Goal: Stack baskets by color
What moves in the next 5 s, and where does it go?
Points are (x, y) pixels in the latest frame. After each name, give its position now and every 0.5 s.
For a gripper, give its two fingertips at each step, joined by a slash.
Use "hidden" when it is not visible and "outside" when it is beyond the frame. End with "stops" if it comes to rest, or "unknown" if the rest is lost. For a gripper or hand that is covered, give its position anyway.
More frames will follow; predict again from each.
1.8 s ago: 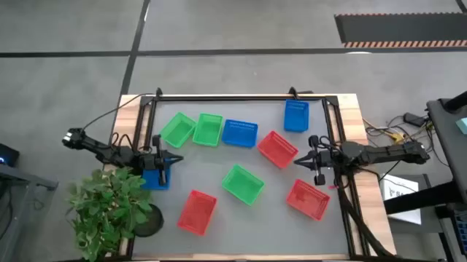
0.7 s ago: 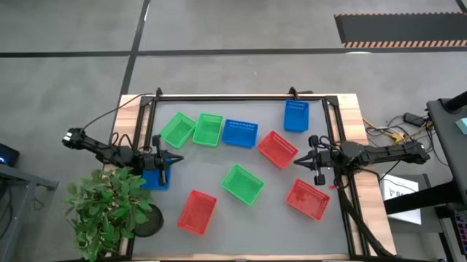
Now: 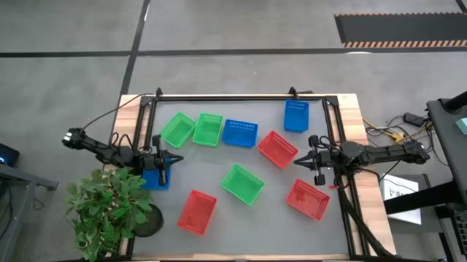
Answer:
robot's left gripper: (185, 159)/(185, 160) (185, 159)/(185, 160) (179, 158)/(179, 158) (166, 148)/(166, 148) (174, 140)/(174, 140) (191, 136)/(191, 136) (210, 139)/(210, 139) (222, 154)/(222, 154) (215, 156)/(215, 156) (213, 144)/(214, 151) (212, 141)/(213, 149)
robot's right gripper: (292, 164)/(292, 164) (292, 164)/(292, 164) (293, 160)/(293, 160) (295, 150)/(295, 150) (298, 145)/(298, 145) (292, 139)/(292, 139) (289, 141)/(289, 141) stops

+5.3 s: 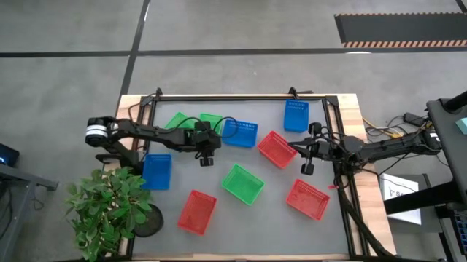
green plastic basket: (208, 130) (206, 128) (204, 127) (177, 121) (166, 124) (169, 123) (175, 129) (176, 131) (176, 133) stops
robot's left gripper: (213, 140)/(214, 147) (215, 143)/(215, 144) (212, 143)/(212, 143) (186, 140)/(186, 140) (172, 144)/(172, 144) (172, 144)/(172, 144) (178, 150)/(178, 150) (179, 147)/(178, 148) (181, 143)/(180, 147) (183, 142)/(183, 146) (217, 150)/(218, 155)

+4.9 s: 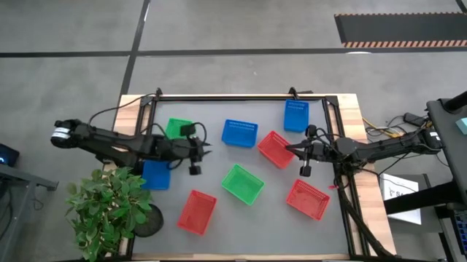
blue plastic basket: (239, 133) (239, 133) (239, 133) (239, 133) (239, 133) (239, 133) (239, 133) (243, 126) (249, 115) (262, 108) (282, 107)
robot's left gripper: (211, 145)/(212, 150) (228, 160)/(228, 165) (228, 163)/(229, 168) (229, 162)/(230, 167) (223, 150)/(224, 154) stops
robot's right gripper: (284, 147)/(284, 147) (282, 149)/(282, 149) (282, 151)/(282, 151) (274, 158)/(275, 152) (262, 143)/(260, 135) (255, 143)/(252, 138) (258, 135)/(255, 131) (257, 135)/(254, 132) (253, 131)/(253, 131) (274, 124)/(274, 124) (294, 125)/(294, 125)

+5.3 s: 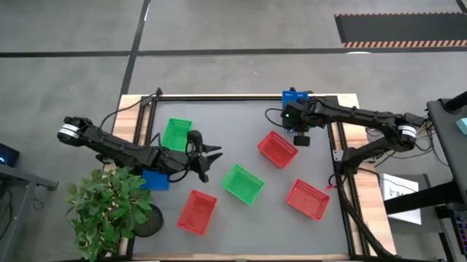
robot's left gripper: (221, 148)/(222, 152) (222, 148)/(222, 152) (222, 147)/(223, 152) (222, 147)/(223, 151) (222, 147)/(223, 151) (222, 147)/(223, 151) (223, 147)/(223, 152) (224, 148)/(224, 153) (228, 153)/(230, 158) (233, 155)/(234, 160) (235, 151)/(236, 156)
robot's right gripper: (296, 124)/(296, 124) (300, 124)/(300, 124) (298, 123)/(298, 123) (299, 124)/(299, 124) (298, 122)/(298, 118) (295, 123)/(295, 121) (290, 121)/(290, 121) (279, 133)/(279, 133) (269, 150)/(269, 150) (270, 170)/(270, 170) (275, 193)/(275, 193)

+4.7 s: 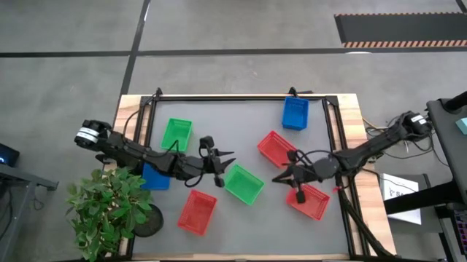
red plastic basket: (308, 199) (308, 199) (308, 199) (308, 199) (308, 199) (308, 199) (306, 194) (295, 168) (290, 150) (283, 147) (280, 147)
robot's left gripper: (234, 153)/(235, 157) (235, 151)/(236, 156) (235, 152)/(236, 157) (235, 152)/(236, 157) (235, 152)/(236, 157) (235, 152)/(236, 157) (236, 150)/(237, 154) (233, 140)/(235, 145) (230, 139)/(232, 143) (227, 135)/(230, 140) (227, 135)/(230, 140)
robot's right gripper: (272, 181)/(272, 181) (279, 201)/(279, 201) (302, 207)/(302, 206) (309, 224)/(313, 216) (302, 217)/(306, 210) (296, 211)/(298, 208) (297, 205)/(297, 205) (281, 172)/(281, 172) (277, 150)/(277, 149) (269, 150)/(269, 150) (268, 151)/(268, 150)

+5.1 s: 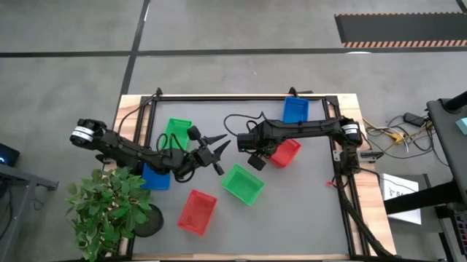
robot's left gripper: (227, 135)/(230, 140) (227, 135)/(230, 140) (227, 135)/(230, 140) (227, 135)/(230, 140) (227, 136)/(230, 140) (228, 138)/(231, 142) (235, 149)/(238, 153) (255, 163)/(257, 167) (258, 184)/(260, 188) (261, 202)/(262, 205) (260, 192)/(261, 194)
robot's right gripper: (268, 151)/(268, 151) (266, 150)/(266, 150) (266, 151)/(266, 151) (267, 153)/(269, 148) (259, 158)/(260, 154) (262, 164)/(262, 163) (270, 157)/(270, 157) (283, 156)/(283, 156) (291, 151)/(291, 151) stops

